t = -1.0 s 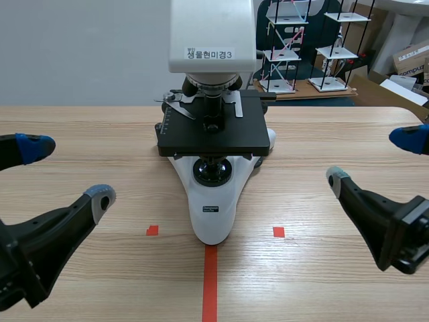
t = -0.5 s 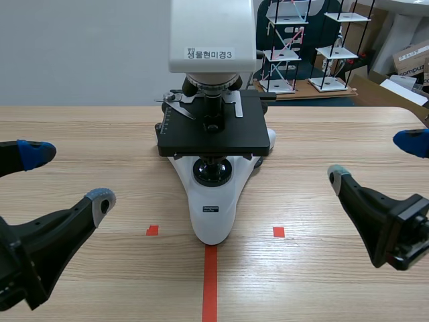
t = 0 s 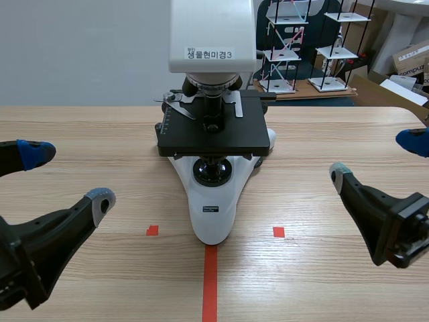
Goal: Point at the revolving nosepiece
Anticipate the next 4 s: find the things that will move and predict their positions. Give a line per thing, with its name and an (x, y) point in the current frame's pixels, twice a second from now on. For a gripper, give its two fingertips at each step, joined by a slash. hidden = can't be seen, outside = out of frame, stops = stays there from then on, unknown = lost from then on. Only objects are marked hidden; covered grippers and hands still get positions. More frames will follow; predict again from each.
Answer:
robot's right gripper: (343, 168)/(405, 137) (391, 140)/(393, 140) (375, 56)/(375, 56) (330, 66)/(331, 66) (291, 64)/(291, 64) (283, 68)/(283, 67) stops

